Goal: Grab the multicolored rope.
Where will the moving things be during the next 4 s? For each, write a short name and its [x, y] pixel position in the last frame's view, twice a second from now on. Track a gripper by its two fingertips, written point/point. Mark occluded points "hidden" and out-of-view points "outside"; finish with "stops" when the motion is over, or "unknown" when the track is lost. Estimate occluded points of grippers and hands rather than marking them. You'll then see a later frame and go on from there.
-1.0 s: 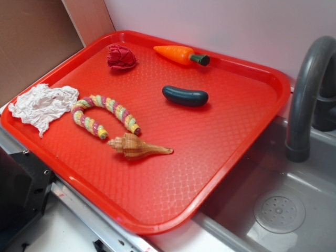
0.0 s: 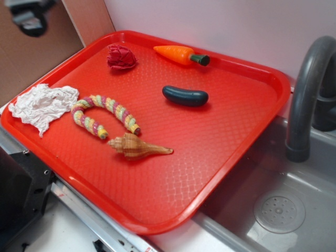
multicolored rope: [104, 114] [104, 114] [104, 114] [104, 114] [104, 116] [103, 118] [101, 120] [93, 95] [84, 71]
robot's right gripper: outside/[53, 21] [110, 37]/[91, 71] [134, 81]/[110, 107] [135, 95]/[108, 115] [135, 102]/[111, 125] [131, 105]/[118, 123] [132, 107]/[126, 118] [121, 82]/[121, 91] [81, 6]/[88, 12]

